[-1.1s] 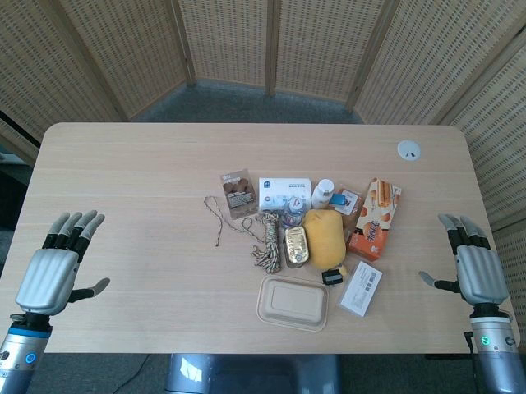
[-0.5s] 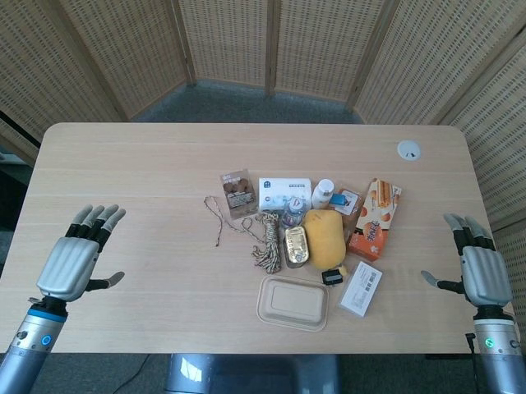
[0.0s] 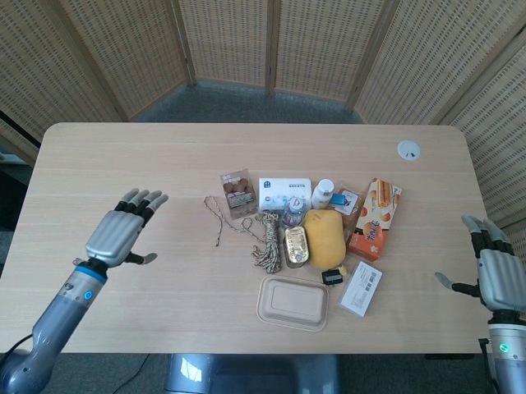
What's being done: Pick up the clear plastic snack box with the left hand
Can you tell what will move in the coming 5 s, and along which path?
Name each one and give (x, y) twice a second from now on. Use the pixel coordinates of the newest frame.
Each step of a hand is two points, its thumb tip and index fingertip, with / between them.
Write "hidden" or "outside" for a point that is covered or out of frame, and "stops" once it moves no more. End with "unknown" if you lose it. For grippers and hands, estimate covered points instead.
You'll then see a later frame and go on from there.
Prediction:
clear plastic snack box: (238, 194) (238, 194) (238, 194) (237, 199) (216, 219) (210, 224) (210, 224) (211, 224) (215, 224) (215, 221) (215, 214)
left robot hand: (155, 255)/(167, 197) (200, 231)/(219, 179) (223, 221)/(245, 173) (233, 223)/(249, 179) (206, 245)/(228, 200) (192, 240)/(213, 191) (194, 246)/(216, 199) (201, 240)/(224, 196) (210, 240)/(235, 197) (209, 238)/(230, 197) (210, 228)/(223, 195)
right robot hand: (436, 273)/(464, 217) (461, 277)/(496, 222) (476, 281)/(516, 226) (484, 283)/(524, 228) (474, 278)/(514, 222) (475, 280)/(517, 224) (481, 281)/(523, 226) (485, 283)/(524, 228) (489, 284)/(524, 229) (485, 283)/(524, 228) (478, 281)/(521, 226)

